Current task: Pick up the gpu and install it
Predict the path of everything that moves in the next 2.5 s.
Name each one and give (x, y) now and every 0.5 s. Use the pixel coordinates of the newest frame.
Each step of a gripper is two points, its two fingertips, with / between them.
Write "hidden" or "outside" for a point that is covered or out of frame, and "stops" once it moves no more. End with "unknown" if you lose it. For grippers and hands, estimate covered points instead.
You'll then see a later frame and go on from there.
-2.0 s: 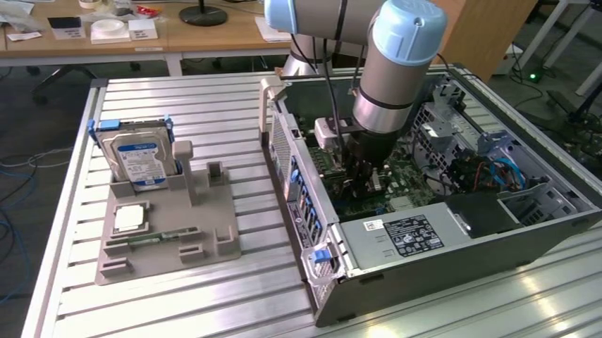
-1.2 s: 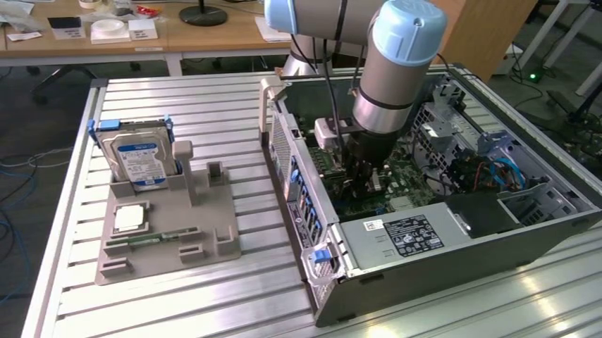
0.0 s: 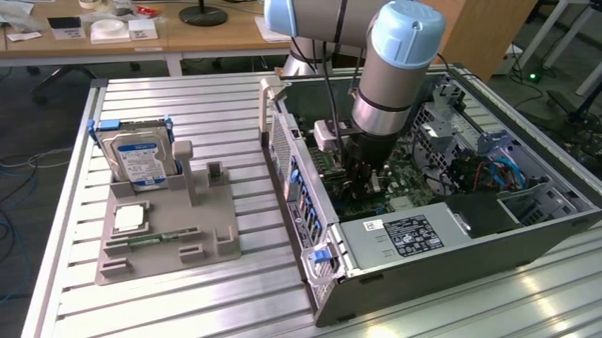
gripper: (348, 194)/(351, 202) (348, 194)/(351, 202) (348, 188)/(354, 202) (351, 182)/(357, 196) (354, 175)/(360, 189) (357, 168)/(363, 182)

